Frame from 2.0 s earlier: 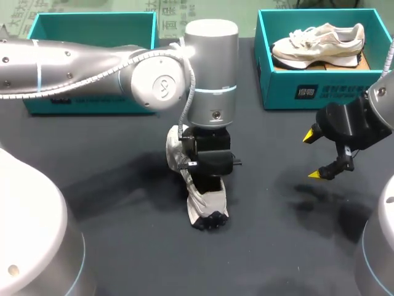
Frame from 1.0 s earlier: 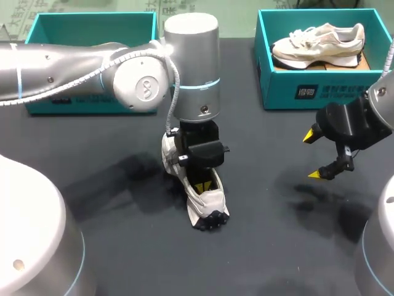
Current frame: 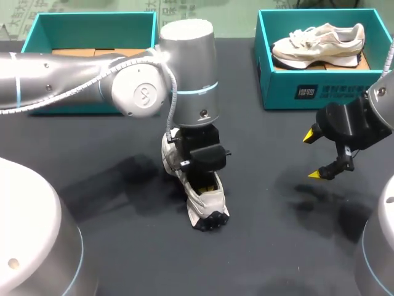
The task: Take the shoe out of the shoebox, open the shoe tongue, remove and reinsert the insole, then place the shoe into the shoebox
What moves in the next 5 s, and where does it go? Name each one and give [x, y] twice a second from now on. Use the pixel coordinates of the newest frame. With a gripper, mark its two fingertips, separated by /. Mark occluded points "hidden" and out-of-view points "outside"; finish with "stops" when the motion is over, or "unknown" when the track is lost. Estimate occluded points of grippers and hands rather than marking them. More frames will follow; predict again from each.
robot's left gripper: [206, 195]/[206, 195] [212, 197]/[212, 197] [215, 209]/[215, 209] [208, 205]/[208, 205] [206, 197]/[206, 197] [203, 202]/[203, 202] [205, 186]/[205, 186] [201, 179]/[197, 181] [212, 175]/[191, 183] [218, 173]/[188, 186] [215, 166]/[184, 180]

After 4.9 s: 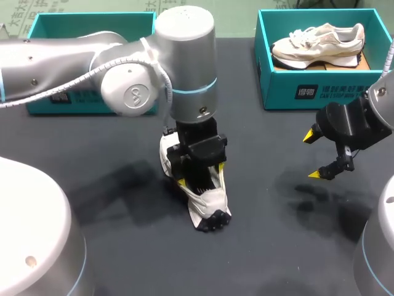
robot's left gripper: [216, 170]/[185, 183] [209, 157]/[180, 171] [202, 139]/[173, 154] [196, 133]/[174, 144] [197, 147]/[188, 152] [201, 166]/[194, 169] [199, 169]/[191, 172] [208, 162]/[193, 168] [213, 152]/[184, 170] [215, 168]/[196, 194] [210, 172]/[209, 205]

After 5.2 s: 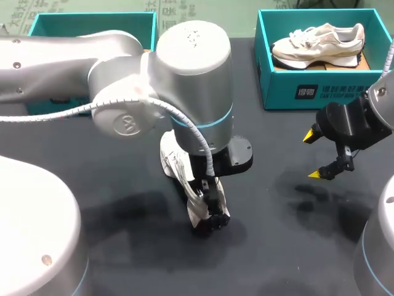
white sneaker: [195, 181] [195, 181] [195, 181] [195, 177] [195, 170] [194, 159] [191, 131] [187, 103] [169, 73] [128, 40] [90, 12]
robot's left gripper: [210, 178]/[216, 211] [208, 190]/[217, 220] [213, 201]/[223, 228] [212, 209]/[222, 231] [210, 215]/[213, 221] [213, 199]/[215, 204] [194, 154]/[194, 158] [185, 130]/[185, 134] [169, 102]/[168, 106] [108, 47]/[106, 51] [81, 31]/[78, 34]

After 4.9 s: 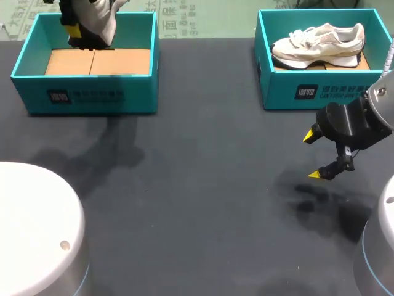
white sneaker: [95, 14] [67, 6] [43, 1] [38, 1] [52, 2] [60, 6] [69, 11] [79, 22] [85, 32] [91, 44] [90, 51]
robot's left gripper: [81, 31]/[78, 34] [56, 16]/[54, 19] outside outside outside outside [9, 0]/outside [29, 18]/[23, 16] [33, 25]/[28, 24] [44, 38]/[39, 37] [44, 45]/[38, 43]

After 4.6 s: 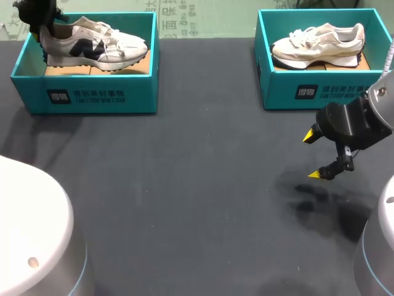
white sneaker: [92, 47] [89, 52] [87, 59] [89, 68] [90, 78] stops
robot's left gripper: [44, 40]/[39, 39] [42, 47]/[36, 45] [38, 52]/[33, 50] [42, 63]/[37, 62] [44, 74]/[39, 72] [46, 77]/[38, 75] [51, 67]/[35, 64] [48, 50]/[18, 45] [31, 42]/outside [23, 41]/outside [23, 42]/outside
robot's right gripper: [312, 176]/[307, 144] [312, 176]/[307, 144] [312, 176]/[307, 144] [312, 176]/[307, 144] [312, 176]/[307, 144] [312, 176]/[307, 144] [312, 176]/[307, 144] [312, 176]/[307, 144] [312, 176]/[307, 144] [312, 176]/[307, 144] [323, 122]/[327, 95]

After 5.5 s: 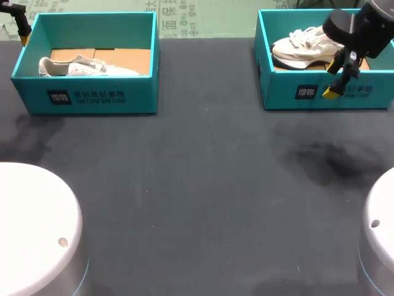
robot's right gripper: [327, 97]/[331, 74] [373, 57]/[390, 43] [372, 44]/outside [355, 27]/[383, 18] [351, 21]/[380, 12] [334, 24]/[363, 14] [337, 26]/[368, 20] [343, 27]/[373, 21] [351, 30]/[374, 26] [352, 36]/[372, 33] [351, 41]/[369, 38]

